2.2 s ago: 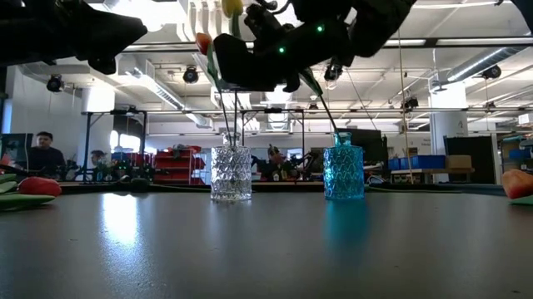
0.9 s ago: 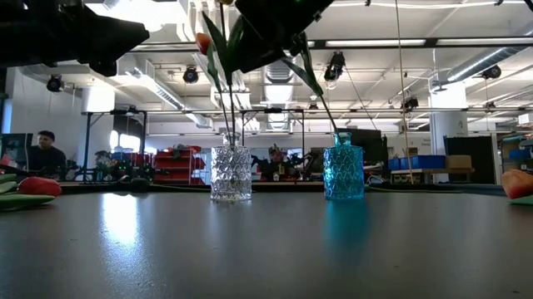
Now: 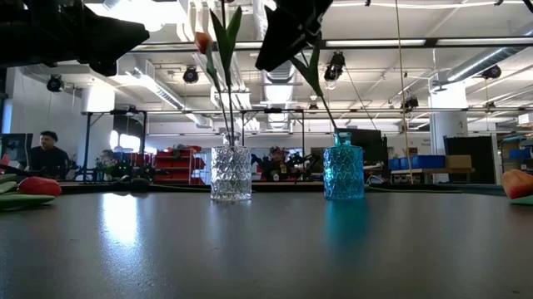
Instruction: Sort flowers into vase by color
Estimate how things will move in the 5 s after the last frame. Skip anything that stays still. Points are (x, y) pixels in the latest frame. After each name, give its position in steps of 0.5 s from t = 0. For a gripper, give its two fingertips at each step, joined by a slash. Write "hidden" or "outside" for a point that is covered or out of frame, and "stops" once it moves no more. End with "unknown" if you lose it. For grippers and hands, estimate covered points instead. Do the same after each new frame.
yellow tulip: (227, 80) (222, 81) (208, 83) stops
red tulip: (28, 193) (28, 193) (28, 193) (28, 193) (28, 193) (28, 193) (28, 193) (28, 193) (28, 193) (39, 193) (53, 167)
left gripper: (142, 24)/(150, 35) (144, 27)/(151, 37) (144, 27)/(151, 37) (146, 37)/(152, 47) (111, 73)/(143, 68) outside outside outside outside outside outside
right gripper: (256, 67)/(268, 71) (226, 91)/(231, 92) (213, 78)/(217, 80) (239, 61)/(244, 63) (296, 66)/(300, 70) (337, 67)/(341, 72) (348, 67)/(351, 72) (347, 69)/(351, 74) (347, 69)/(351, 74) (347, 69)/(351, 74) (343, 59)/(345, 66)

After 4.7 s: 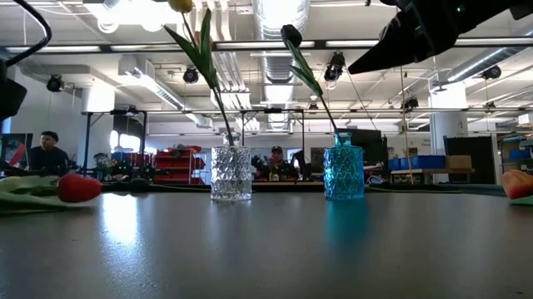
red tulip: (47, 193) (57, 150) (68, 107) (110, 61) (221, 61) (256, 66) (260, 59) (272, 46) (296, 48) (320, 50) (339, 58)
left gripper: outside outside outside (134, 0)/(137, 2) (226, 2)/(229, 9) (257, 22)/(260, 27) (260, 29)/(263, 35) (263, 31)/(266, 41) (262, 34)/(266, 46) (261, 37)/(265, 50) (261, 39)/(265, 54)
right gripper: (347, 69)/(351, 74) (340, 52)/(341, 61) (334, 35)/(332, 47) (328, 22)/(324, 38) (318, 32)/(315, 51) (270, 20)/(273, 42) (250, 1)/(253, 16) (258, 5)/(263, 15) (284, 8)/(289, 16) (310, 11)/(314, 18) (330, 21)/(335, 27)

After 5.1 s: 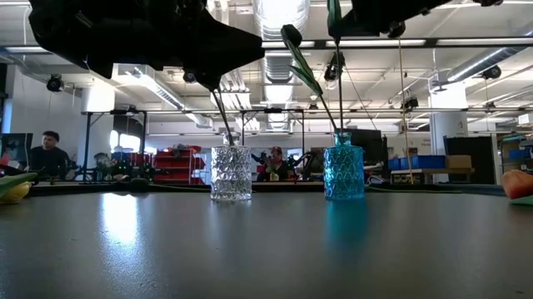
red tulip: (339, 65) (331, 91) (322, 104) (322, 107) (321, 110) stops
orange-red tulip: (519, 187) (519, 187) (519, 187) (519, 187) (519, 187) (519, 187) (519, 187) (519, 187) (494, 172) (399, 82) (313, 38)
left gripper: (261, 39)/(265, 54) (261, 39)/(265, 54) (261, 39)/(265, 54) (243, 38)/(248, 52) (225, 36)/(232, 50) (203, 44)/(209, 55) (175, 64)/(179, 73) (170, 63)/(175, 72) (177, 74)/(182, 81) (181, 79)/(185, 87) (182, 81)/(186, 89)
right gripper: (330, 29)/(335, 35) (323, 71)/(331, 75) (313, 61)/(331, 66) (350, 69)/(364, 73) (387, 76)/(397, 80) (441, 103)/(446, 106) (518, 159)/(519, 160) (531, 187)/(531, 187) (525, 183)/(531, 183) (396, 67)/(406, 69) (299, 6)/(307, 8)

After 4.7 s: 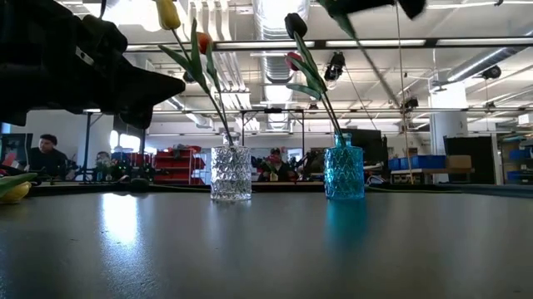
orange-red tulip: (356, 40) (284, 37) (237, 44) (233, 57) (230, 66) (233, 72) (239, 77) (245, 81) stops
dark purple tulip: (321, 94) (321, 94) (319, 97) (315, 101) (312, 104) (313, 103) (315, 102) (318, 100) stops
right gripper: (333, 10)/(342, 13) (276, 4)/(283, 5) (237, 0)/(244, 2) (229, 4)/(236, 7) (223, 16)/(231, 20) (223, 25)/(234, 30) (227, 28)/(242, 35) (232, 32)/(251, 40) outside outside outside

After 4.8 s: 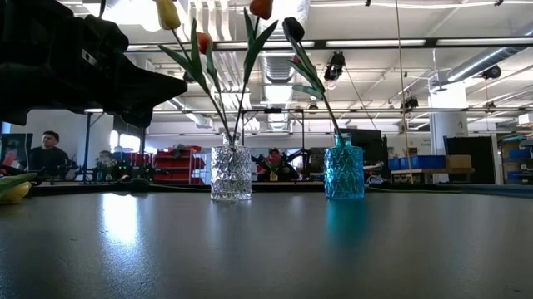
orange-red tulip: (248, 83) (243, 82) (238, 82) stops
deep pink tulip: (391, 188) (391, 188) (391, 188) (391, 188) (391, 188) (391, 188) (391, 188) (389, 179) (376, 136) (364, 92) (359, 65)
left gripper: (184, 82)/(187, 90) (184, 82)/(187, 90) (184, 82)/(187, 90) (185, 81)/(188, 89) (187, 80)/(190, 87) (192, 81)/(195, 89) (200, 91)/(203, 98) (198, 93)/(202, 99) stops
right gripper: outside outside (240, 23)/(248, 27) (277, 35)/(284, 38) (323, 49)/(329, 50) (359, 85)/(364, 85) (359, 155)/(370, 157) (361, 176)/(369, 176) (356, 124)/(362, 126) (350, 73)/(355, 76) (354, 37)/(357, 41)

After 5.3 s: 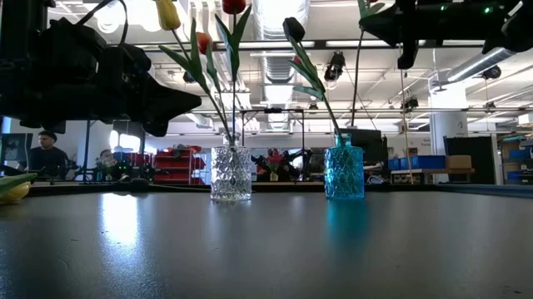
deep pink tulip: (358, 55) (350, 69) (343, 83) (334, 96) (321, 105) (314, 107) stops
left gripper: (199, 96)/(202, 103) (199, 96)/(202, 103) (199, 96)/(202, 103) (199, 96)/(202, 103) (199, 96)/(202, 103) (198, 100)/(201, 107) (191, 127)/(193, 134) (186, 134)/(188, 140) (143, 135)/(164, 137) (85, 136)/(126, 133) (13, 131)/(52, 129)
right gripper: (359, 22)/(362, 26) (348, 37)/(351, 42) (336, 53)/(340, 58) (327, 65)/(331, 71) (328, 64)/(335, 76) (352, 79)/(357, 86) (363, 103)/(366, 108) (360, 102)/(363, 107) stops

